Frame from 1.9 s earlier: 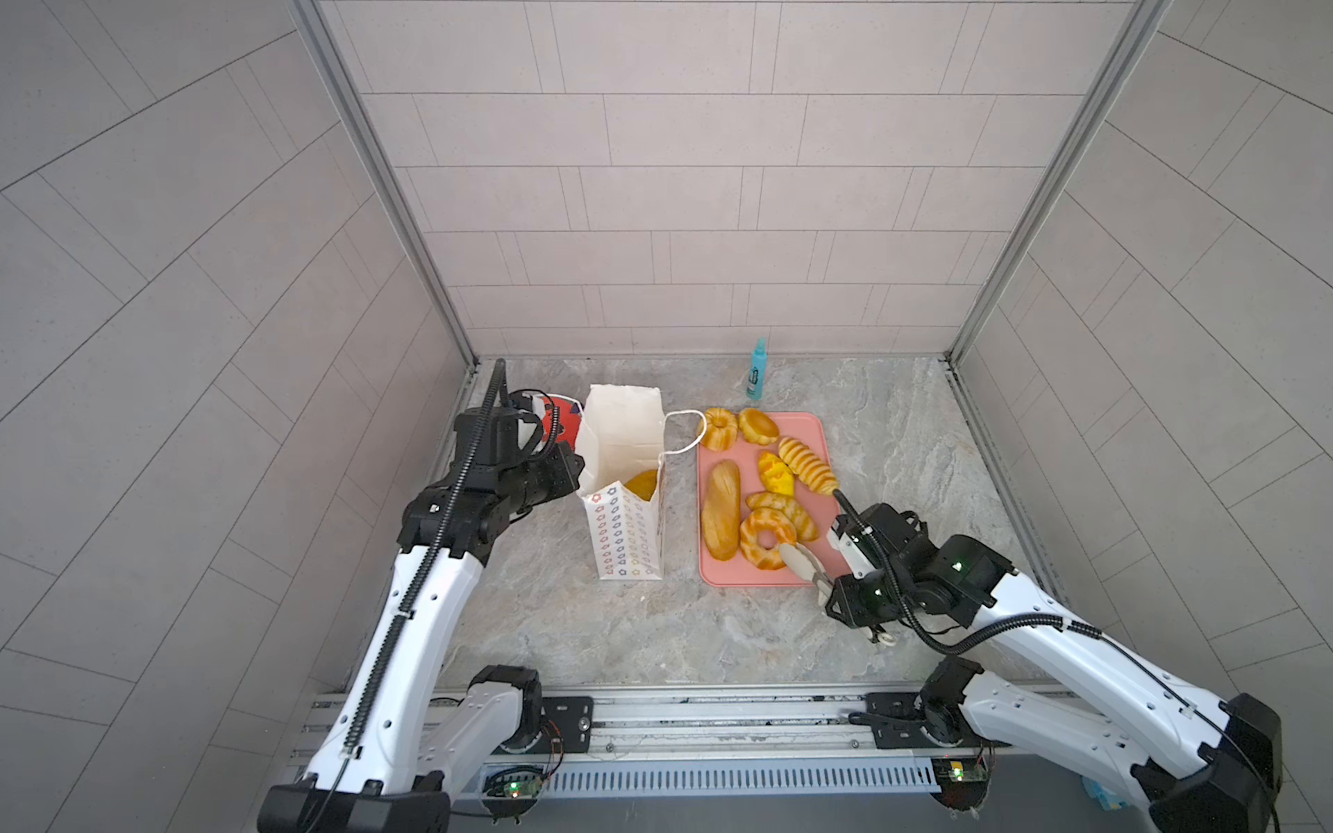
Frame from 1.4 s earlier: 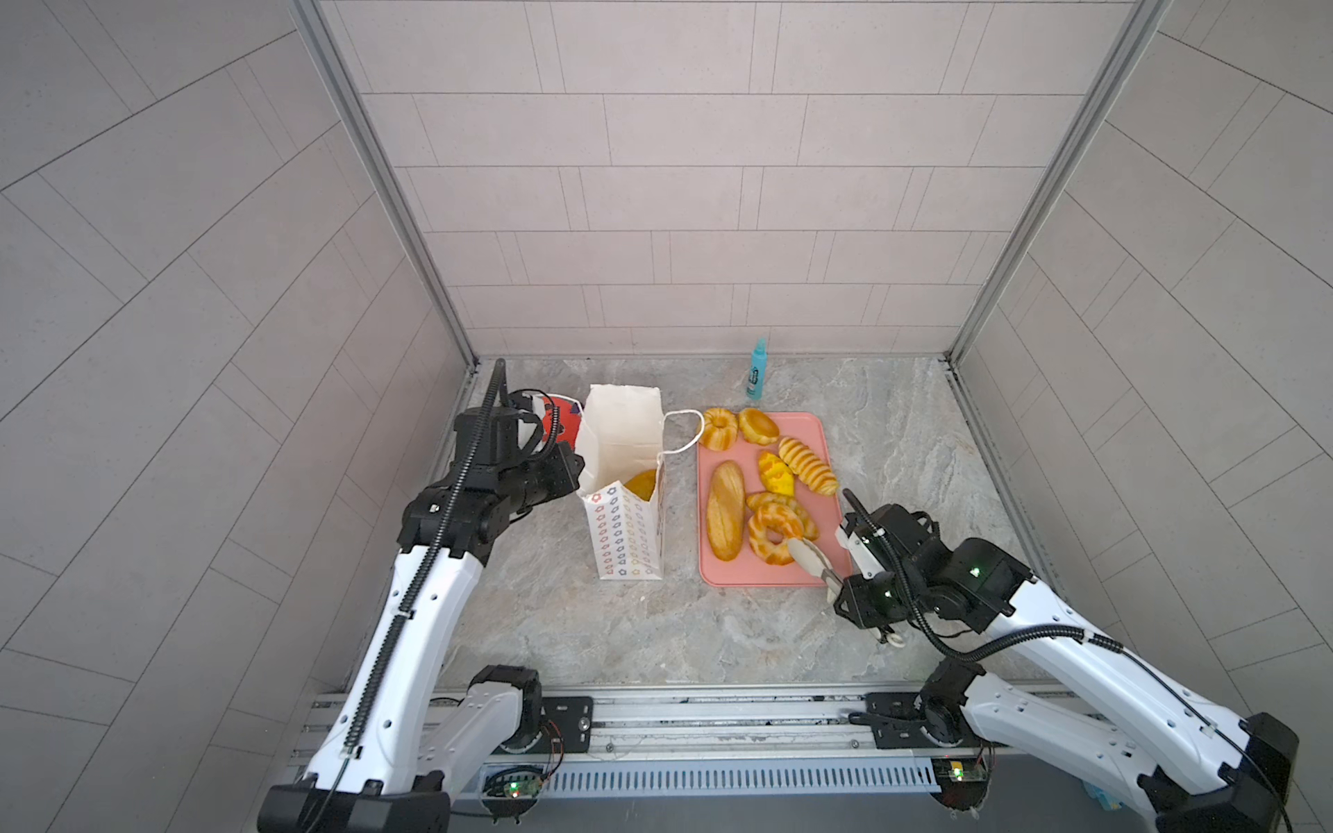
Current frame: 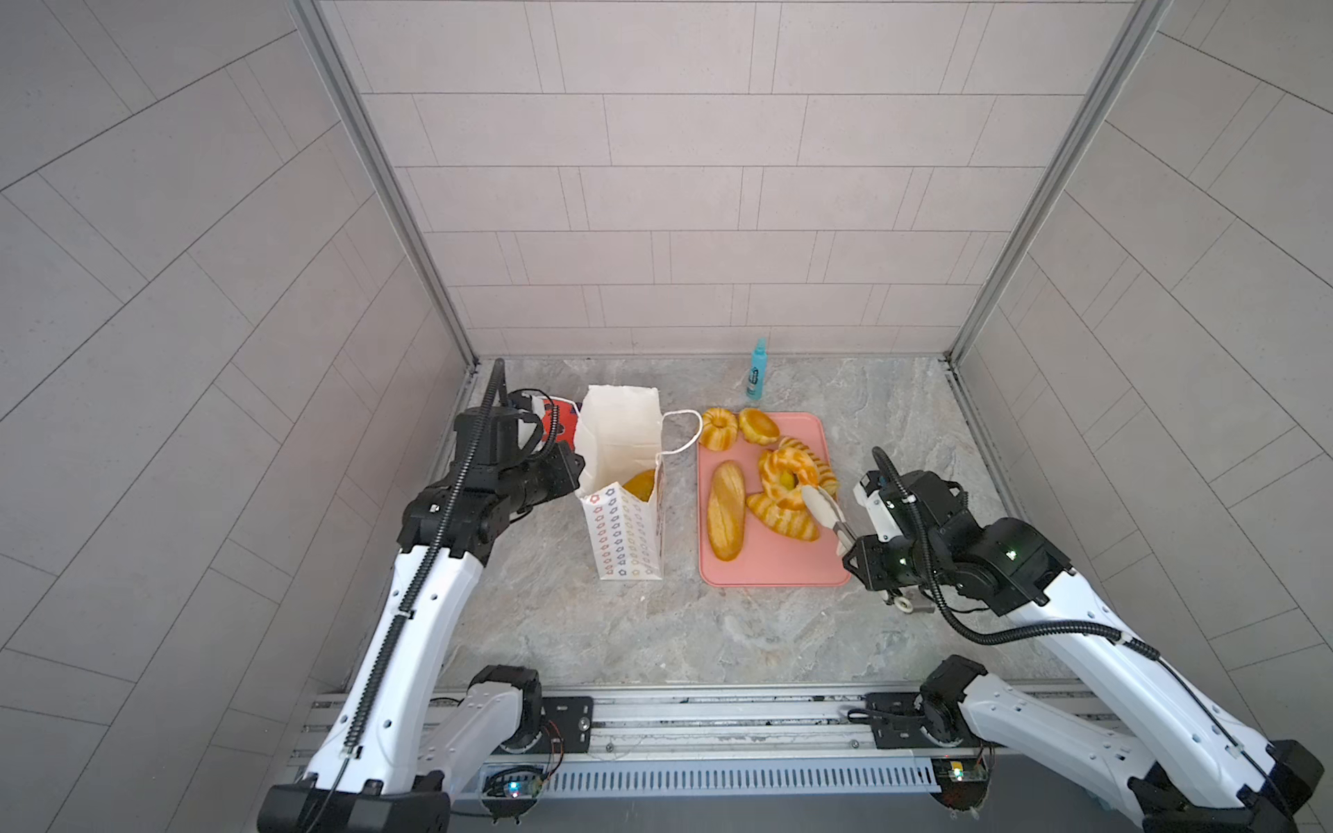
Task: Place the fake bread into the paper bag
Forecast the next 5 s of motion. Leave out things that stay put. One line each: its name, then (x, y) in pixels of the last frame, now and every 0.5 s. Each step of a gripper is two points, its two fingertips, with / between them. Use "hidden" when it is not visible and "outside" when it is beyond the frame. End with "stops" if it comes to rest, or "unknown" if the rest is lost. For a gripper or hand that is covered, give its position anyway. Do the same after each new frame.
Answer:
braided ring bread: (787, 477) (792, 452) (796, 421) (800, 394) (792, 376) (779, 360) (758, 347) (723, 343) (687, 346) (659, 352) (638, 367)
right gripper: (802, 487)/(810, 487) (804, 462)/(812, 462) (808, 433)/(816, 433) (814, 406)/(823, 406) (807, 390)/(817, 390) (795, 374)/(806, 376) (774, 362)/(785, 363) (739, 358)/(751, 358) (704, 360)/(716, 360) (678, 364)/(691, 364) (657, 377)/(669, 375)

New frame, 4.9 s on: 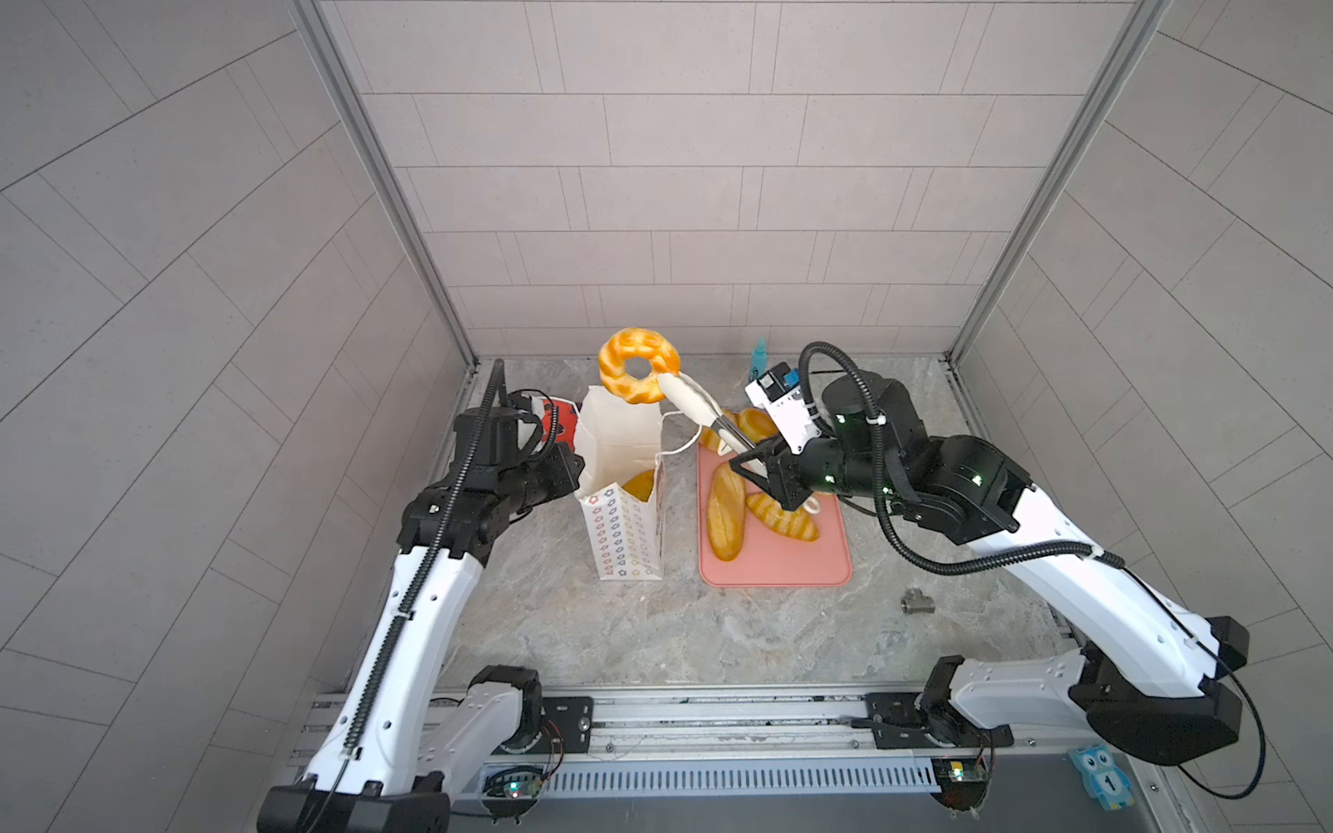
braided ring bread: (639, 364) (626, 385) (619, 404) (622, 414) (628, 428) (629, 448) hidden hidden hidden hidden hidden
right gripper: (658, 375)/(671, 373) (646, 393)/(659, 390) (638, 410)/(650, 404) (639, 419)/(650, 411) (642, 423)/(655, 412) (641, 427)/(658, 413) (644, 429)/(658, 414) (660, 386)/(673, 377) (709, 361)/(722, 354) (755, 353)/(769, 346) (766, 390)/(782, 384)

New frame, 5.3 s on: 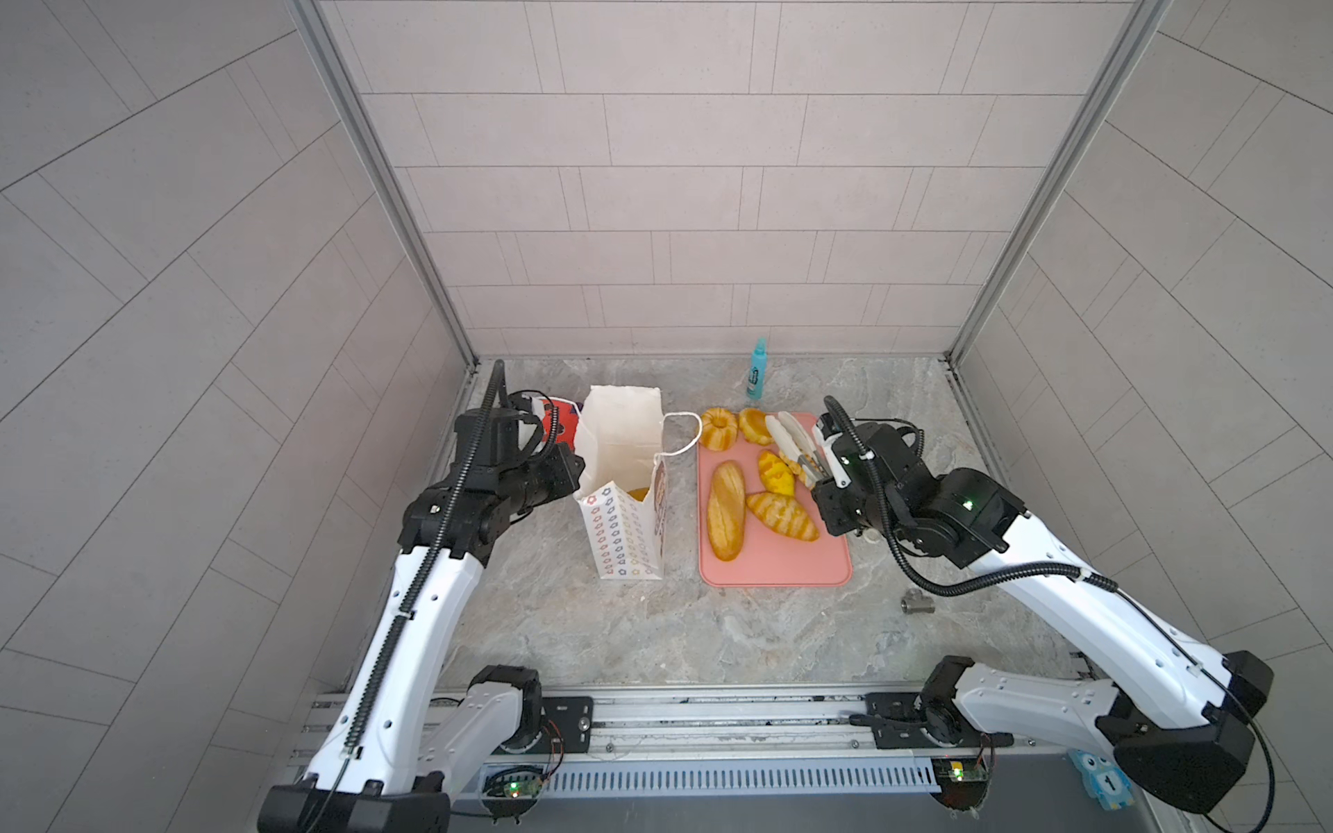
long baguette loaf: (725, 510) (725, 510) (725, 510) (725, 510) (725, 510) (725, 510) (725, 510) (725, 508) (729, 501) (736, 481) (743, 453)
right gripper: (766, 419)/(783, 412) (770, 456)/(787, 450) (753, 489)/(770, 483) (732, 513)/(754, 505) (722, 525)/(754, 515) (716, 537)/(751, 527) (715, 543)/(748, 531) (719, 541)/(744, 530) (723, 528)/(748, 520) (731, 509)/(754, 504) (738, 484)/(762, 479)

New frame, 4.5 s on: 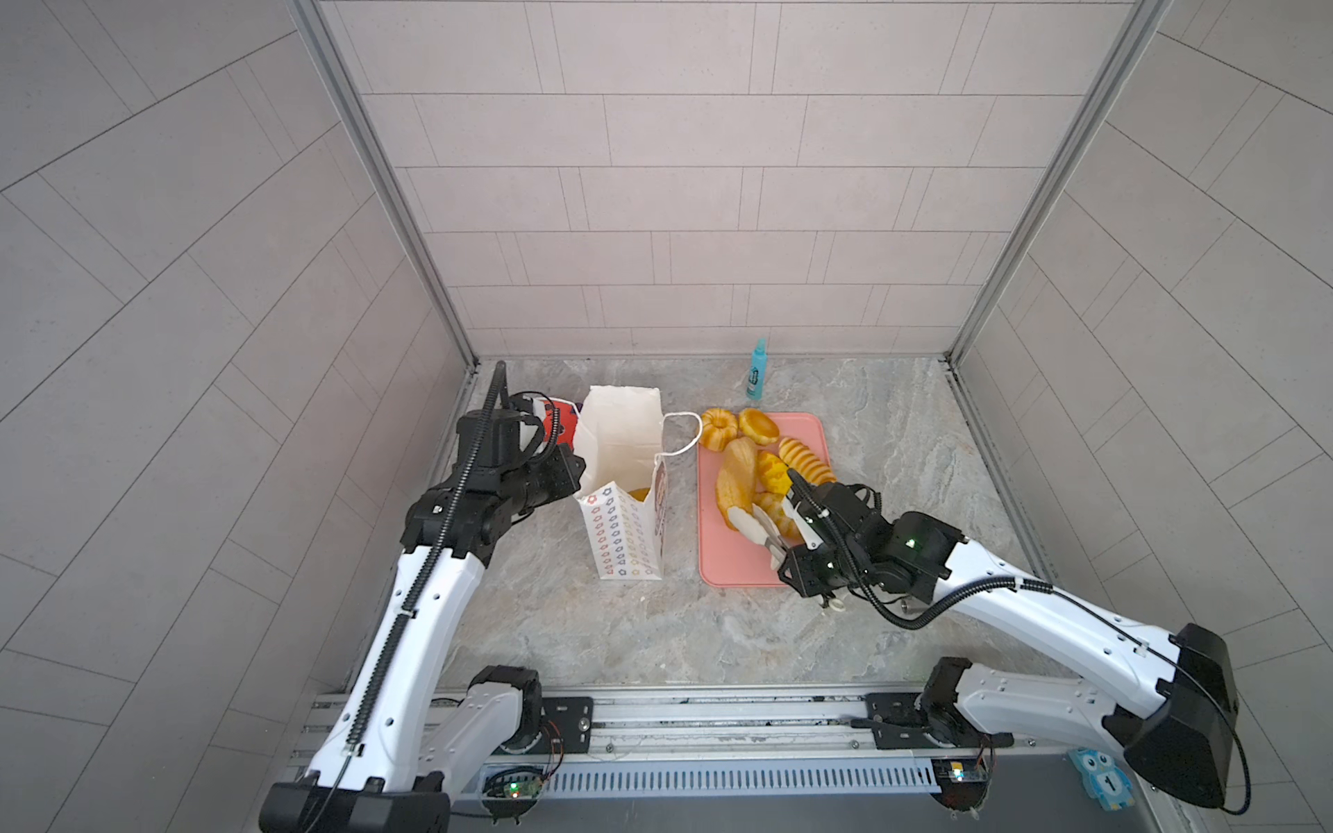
long baguette loaf: (735, 483) (743, 455) (750, 427) (753, 400) (751, 375) (731, 367) (693, 370) (655, 372) (633, 379) (625, 392) (621, 404)
right gripper: (731, 510)/(754, 506) (737, 485)/(761, 481) (744, 460)/(769, 456) (746, 436)/(773, 432) (745, 414)/(772, 408) (726, 408)/(755, 398) (693, 417)/(723, 405) (661, 427)/(690, 411) (639, 434)/(667, 417) (631, 444)/(658, 428) (627, 454)/(654, 439)

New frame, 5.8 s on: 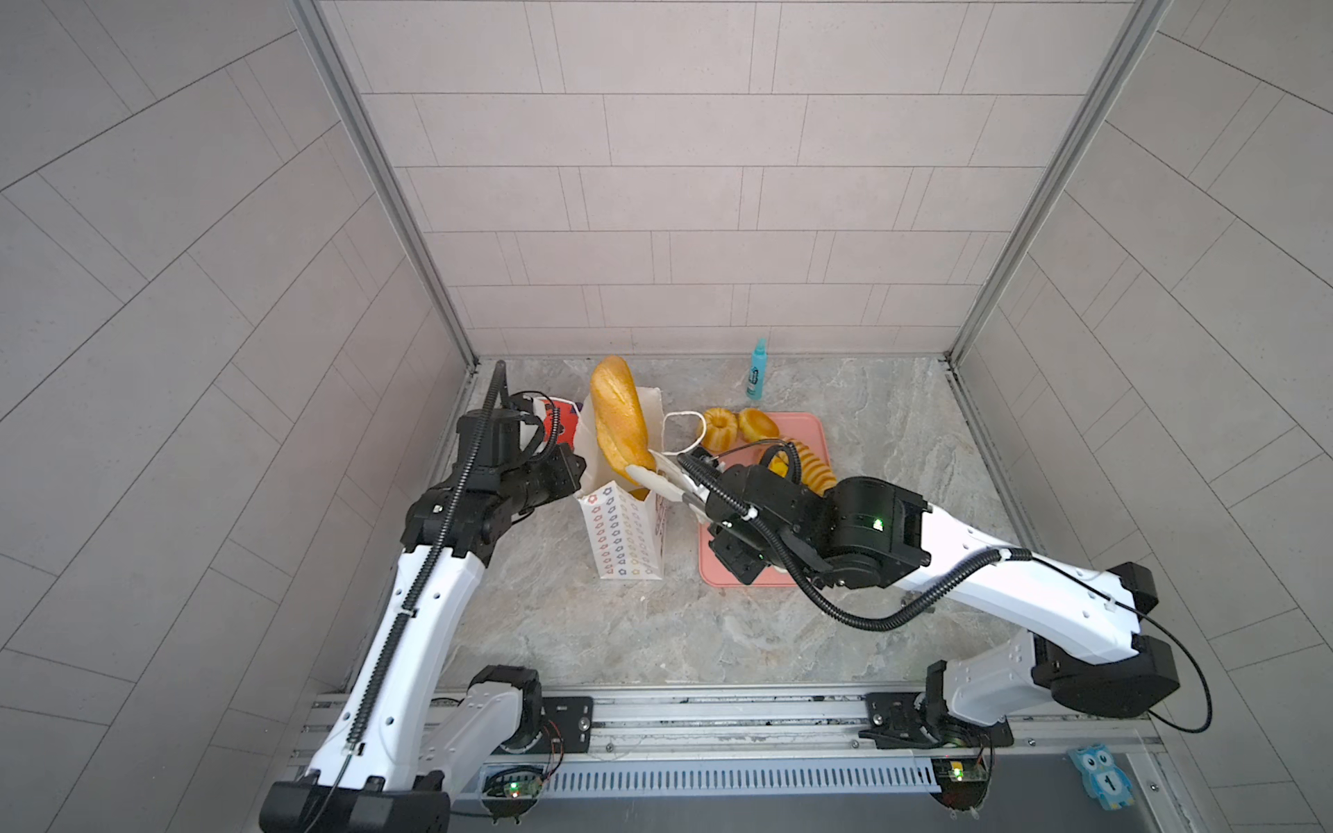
long baguette loaf: (621, 425) (619, 444) (631, 471) stops
right gripper: (629, 469)/(656, 454) (626, 472)/(653, 448) (623, 471)/(650, 446) (623, 461)/(647, 441) (642, 422)/(664, 405) (707, 370)/(731, 356) (776, 365)/(802, 355) (770, 397)/(794, 389) (742, 409)/(766, 403) stops

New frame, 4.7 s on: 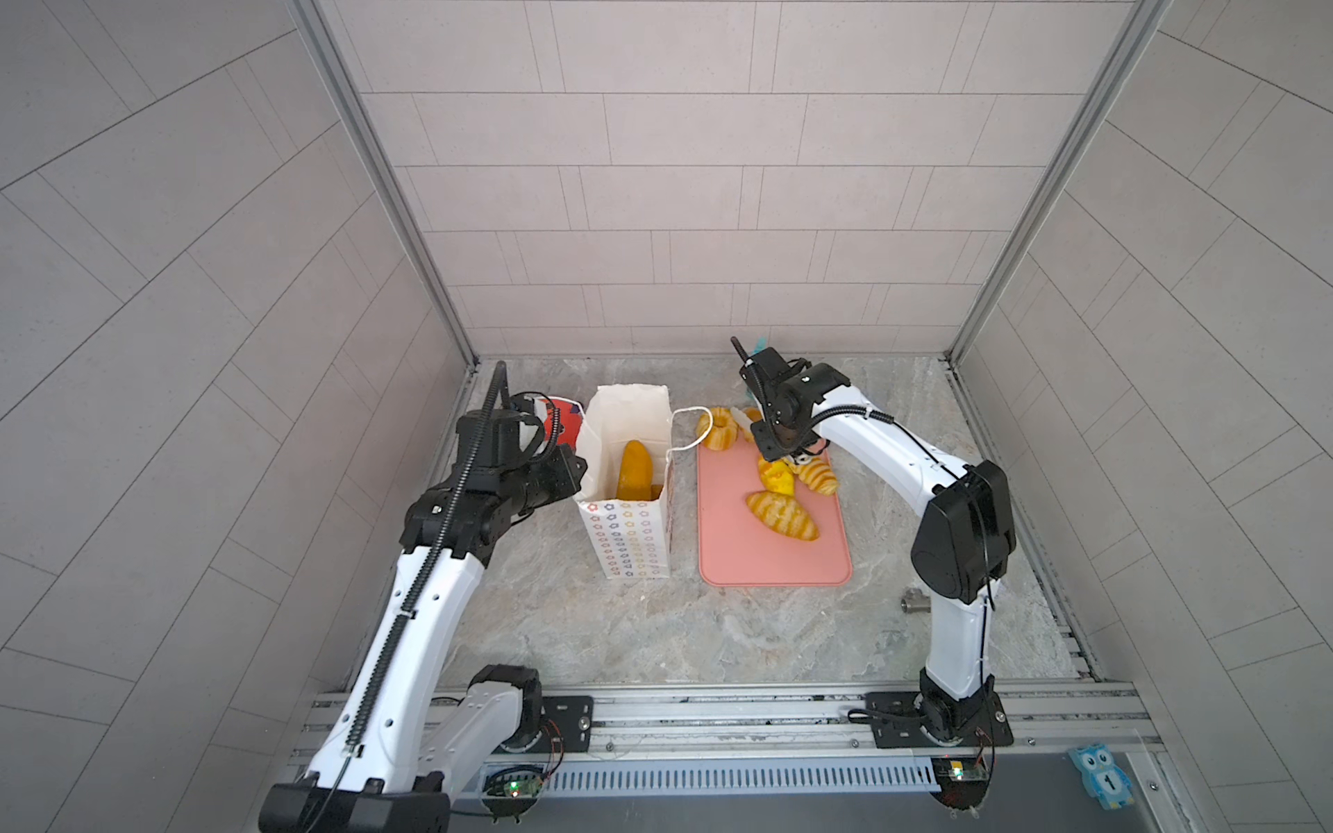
small round bun: (758, 427) (758, 427) (758, 427) (756, 427) (757, 425) (762, 420) (770, 412) (777, 400) (781, 379) (785, 354) (777, 333)
right gripper: (735, 410)/(760, 406) (735, 415)/(760, 410) (737, 418)/(760, 412) (742, 416)/(758, 412) (747, 411)/(762, 407) (754, 401)/(768, 397) (764, 387)/(776, 385) (771, 375)/(783, 373) (775, 352)/(787, 352) (781, 327)/(792, 327) (777, 306)/(787, 306)

